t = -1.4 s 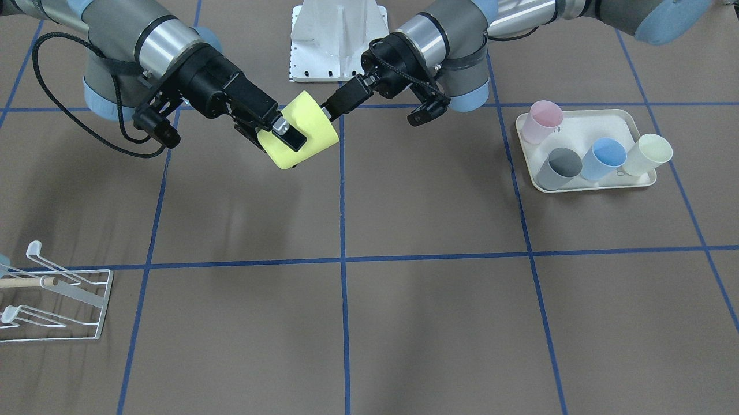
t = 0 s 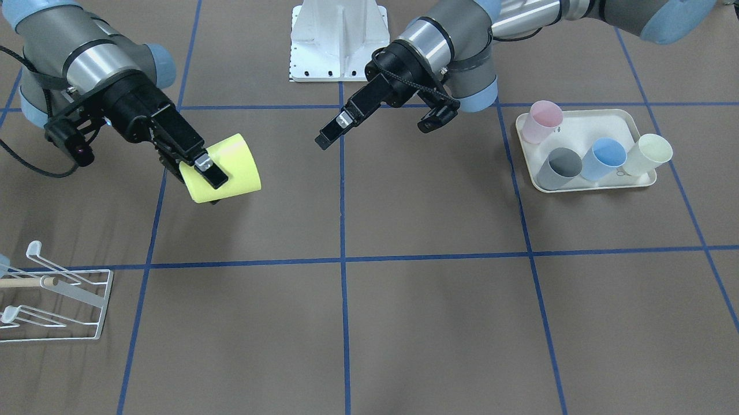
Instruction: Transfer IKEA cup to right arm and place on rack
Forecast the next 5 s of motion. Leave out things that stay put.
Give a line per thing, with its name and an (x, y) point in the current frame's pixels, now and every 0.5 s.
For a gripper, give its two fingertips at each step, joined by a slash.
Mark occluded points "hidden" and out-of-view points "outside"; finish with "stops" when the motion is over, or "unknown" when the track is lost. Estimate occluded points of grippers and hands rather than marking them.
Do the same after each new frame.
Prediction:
yellow cup: (221, 168) (140, 199) (60, 229) (11, 247) (7, 248) (3, 249) (2, 249) (1, 250) (2, 251) (3, 252) (11, 263)
robot's left gripper: (320, 146)/(325, 137) (351, 174)/(344, 166) (418, 149)/(389, 140) (476, 125)/(436, 126) (495, 120)/(453, 125) stops
robot's right gripper: (221, 186)/(218, 200) (117, 226)/(105, 238) (30, 250)/outside outside outside outside outside outside outside outside outside

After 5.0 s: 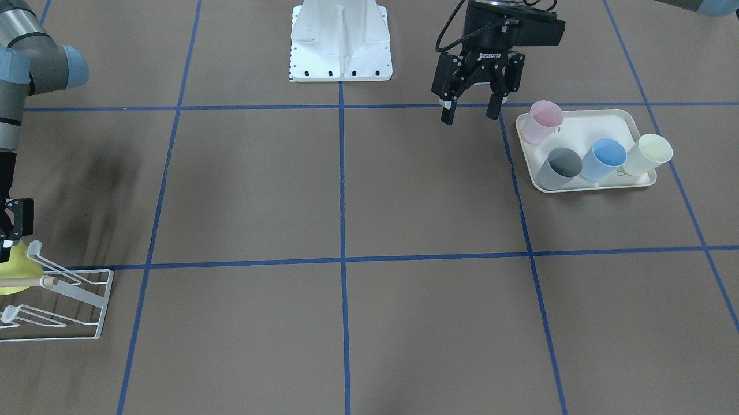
robot's left gripper: (491, 119)/(450, 123) (503, 117)/(462, 122) (559, 107)/(514, 115) (568, 84)/(526, 90) (571, 95)/(534, 97) (589, 102)/(555, 103) (588, 105)/(554, 107) (582, 117)/(550, 118) (577, 123)/(550, 124) (571, 124)/(551, 125) (567, 124)/(552, 125)
robot's right gripper: outside (7, 250)/outside (69, 219)/(24, 223) (186, 180)/(157, 194) (239, 159)/(215, 176) (256, 152)/(236, 168) (259, 152)/(240, 168) (260, 156)/(240, 171) stops

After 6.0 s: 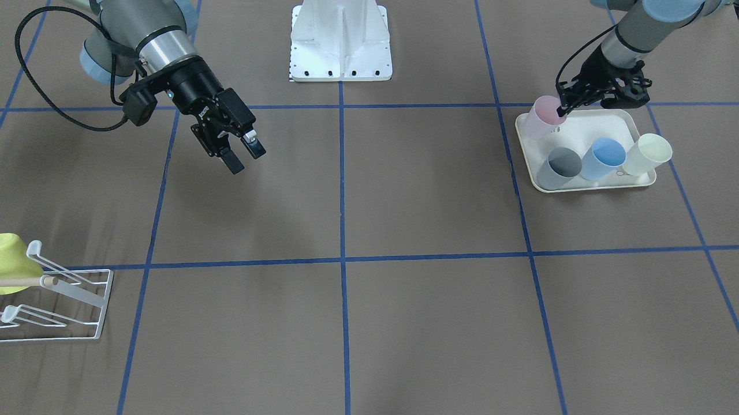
pink cup: (544, 118) (567, 108) (538, 129) (510, 150) (484, 164) (466, 157) (448, 149) (430, 138) (417, 133) (407, 130) (397, 126)
robot's left gripper: (561, 114)/(560, 114) (590, 101)/(589, 101) (567, 120)/(567, 120) (512, 143)/(512, 143) (498, 159)/(498, 159) (472, 151)/(473, 151) (454, 144)/(454, 144) (436, 135)/(436, 134) (422, 130)/(422, 130) (410, 126)/(411, 126) (403, 123)/(403, 122)
robot's right gripper: (260, 157)/(240, 172) (261, 157)/(241, 171) (272, 152)/(252, 168) (305, 143)/(288, 160) (351, 133)/(333, 152) (395, 130)/(376, 149) (401, 128)/(382, 148) (402, 129)/(382, 148) (402, 129)/(382, 148) stops

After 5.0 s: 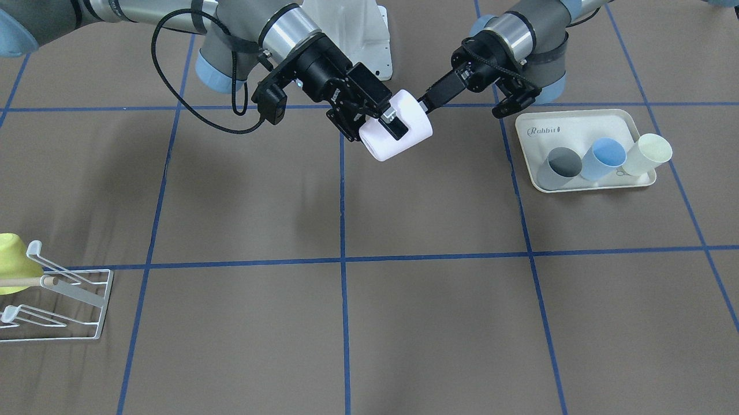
pink cup: (396, 126) (375, 139) (354, 152) (327, 167) (251, 193) (176, 217) (115, 223) (81, 226) (55, 227) (36, 228) (17, 228)
robot's left gripper: (402, 123)/(403, 122) (397, 125)/(401, 123) (412, 123)/(426, 112) (456, 132)/(471, 123) (566, 136)/(580, 129) (646, 130)/(654, 119) (679, 136)/(675, 125) outside/(719, 138) outside/(707, 133) outside/(701, 129) outside/(700, 129)
robot's right gripper: (401, 135)/(382, 153) (401, 141)/(387, 153) (391, 144)/(375, 159) (333, 185)/(315, 199) (255, 227)/(229, 236) (188, 233)/(148, 232) (127, 241)/(80, 234) (93, 247)/(45, 237) (54, 242)/(4, 230) (17, 233)/outside (14, 246)/outside

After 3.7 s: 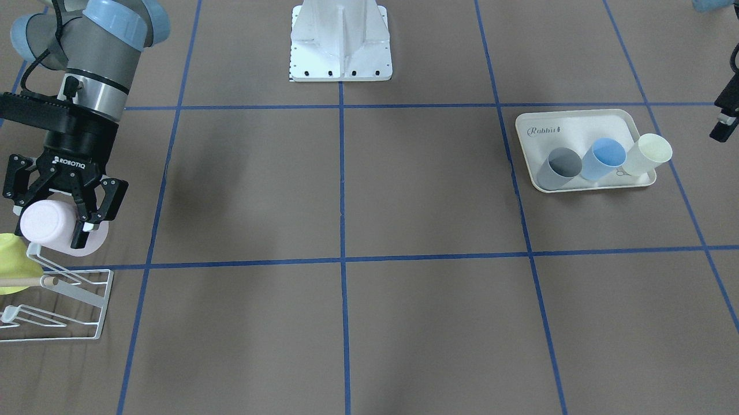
pink cup: (65, 227) (46, 227) (27, 228) (11, 229) (15, 237) (19, 245) (21, 247) (23, 249) (37, 251) (53, 252) (53, 252)
robot's left gripper: outside/(720, 140) outside/(703, 130) outside/(700, 129) stops
robot's right gripper: (76, 247)/(27, 236) (33, 234)/outside (13, 240)/outside (13, 249)/outside (13, 254)/outside (24, 267)/outside (25, 271)/outside (27, 272)/outside (32, 272)/outside (47, 270)/outside (61, 245)/(1, 238)

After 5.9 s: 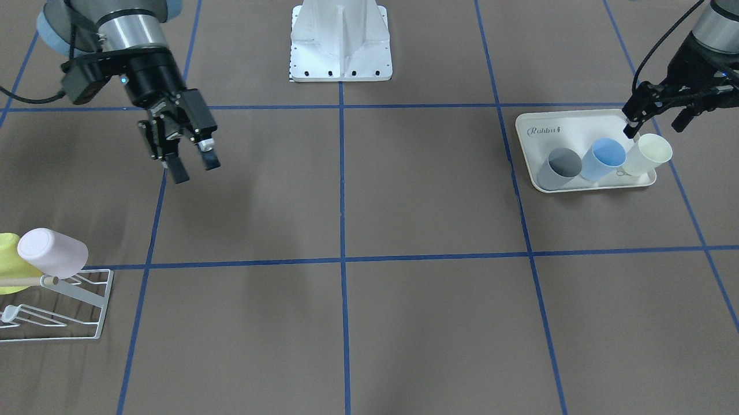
cream white cup: (647, 154) (647, 154) (647, 154) (647, 154) (647, 154) (647, 154) (647, 154) (648, 151) (660, 146) (695, 155) (666, 175)
robot's left gripper: (675, 129)/(630, 135) (691, 124)/(645, 125) (718, 137)/(677, 133) (722, 153)/(685, 150) (717, 158)/(683, 157) (698, 157)/(664, 155) (679, 155)/(646, 151) (659, 154)/(648, 153) (680, 141)/(679, 141) (733, 140)/(732, 140) (688, 163)/(688, 163)
robot's right gripper: (213, 169)/(184, 182) (293, 129)/(267, 150) (302, 127)/(278, 150) (303, 126)/(280, 149) (303, 126)/(280, 149) (303, 127)/(279, 150) (302, 128)/(278, 151) (302, 128)/(279, 151) (304, 130)/(280, 152) (307, 132)/(282, 153) (311, 133)/(288, 154)

